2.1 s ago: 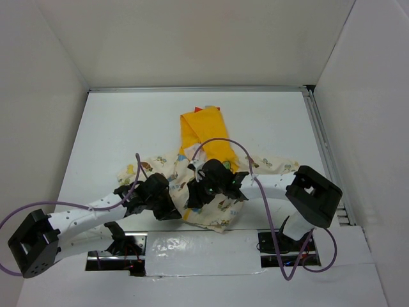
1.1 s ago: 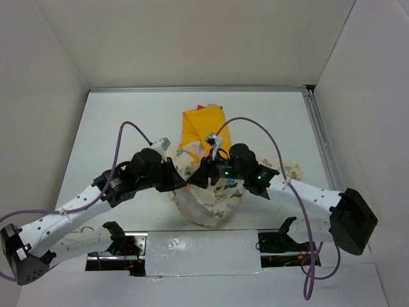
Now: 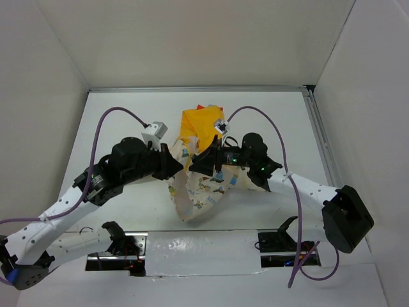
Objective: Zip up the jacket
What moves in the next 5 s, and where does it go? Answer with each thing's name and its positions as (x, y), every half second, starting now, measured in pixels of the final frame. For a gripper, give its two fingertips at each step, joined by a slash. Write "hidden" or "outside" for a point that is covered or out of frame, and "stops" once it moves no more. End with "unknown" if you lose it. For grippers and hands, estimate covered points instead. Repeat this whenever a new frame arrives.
robot's left gripper: (182, 165)/(182, 165) (181, 165)/(181, 165) (181, 165)/(181, 165) (180, 165)/(180, 165) (176, 165)/(176, 166) (176, 166)/(176, 166) (176, 166)/(176, 166) (176, 167)/(177, 167) (175, 166)/(175, 166) (171, 172)/(171, 172) (167, 181)/(167, 181)
robot's right gripper: (189, 167)/(192, 161) (186, 165)/(190, 158) (186, 162)/(188, 157) (187, 161)/(188, 159) (199, 157)/(199, 157) (191, 164)/(194, 162) (185, 159)/(189, 157) (181, 161)/(185, 159) (184, 157)/(184, 157) (190, 157)/(190, 157) (187, 164)/(187, 164)

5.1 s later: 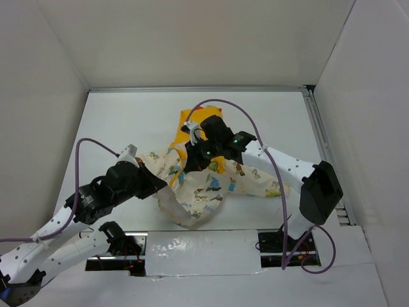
cream printed jacket with yellow hood: (201, 169) (199, 169) (199, 169) (200, 169) (200, 169) (199, 169) (198, 171) (195, 176) (195, 172) (200, 153) (202, 146)
robot's left gripper: (165, 183)/(165, 183) (162, 190)/(163, 190) (158, 187)/(158, 187) (162, 186)/(168, 183) (171, 191)/(184, 190) (174, 191)/(188, 190) (182, 181)/(183, 181) (172, 195)/(172, 195) (172, 198)/(173, 197) (161, 210)/(179, 203) (151, 204)/(168, 195)
robot's right gripper: (187, 169)/(187, 169) (186, 176)/(186, 176) (184, 173)/(184, 173) (191, 175)/(191, 175) (190, 175)/(190, 175) (188, 175)/(188, 175) (189, 175)/(189, 175) (195, 163)/(195, 163) (210, 145)/(210, 145) (221, 116)/(239, 116) (252, 91)/(274, 97)

